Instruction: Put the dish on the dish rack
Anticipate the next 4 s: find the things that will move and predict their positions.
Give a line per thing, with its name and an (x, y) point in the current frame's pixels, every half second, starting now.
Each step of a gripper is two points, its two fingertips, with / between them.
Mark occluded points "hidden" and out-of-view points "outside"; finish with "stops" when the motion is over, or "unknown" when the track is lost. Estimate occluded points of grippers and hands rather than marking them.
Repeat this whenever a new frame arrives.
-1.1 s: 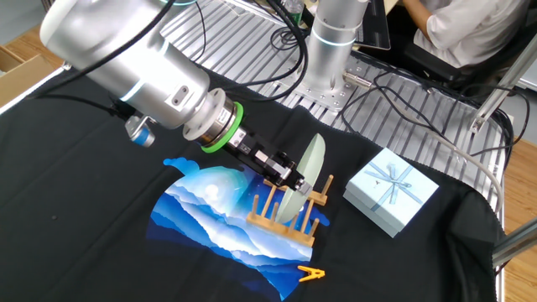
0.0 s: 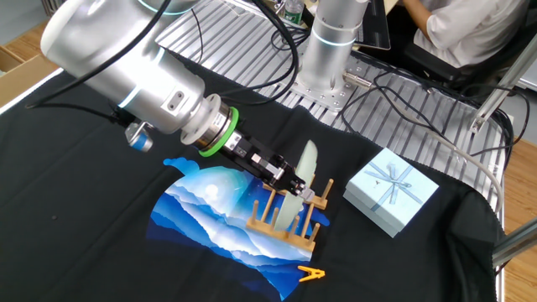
pale green dish: (296, 186) (293, 195) (292, 200) (293, 198) stops
gripper: (312, 196)/(305, 191) (316, 192)/(303, 186) (317, 188)/(302, 181) (312, 186)/(297, 179) (308, 180)/(292, 173) (299, 173)/(290, 169) (290, 169)/(290, 169) stops

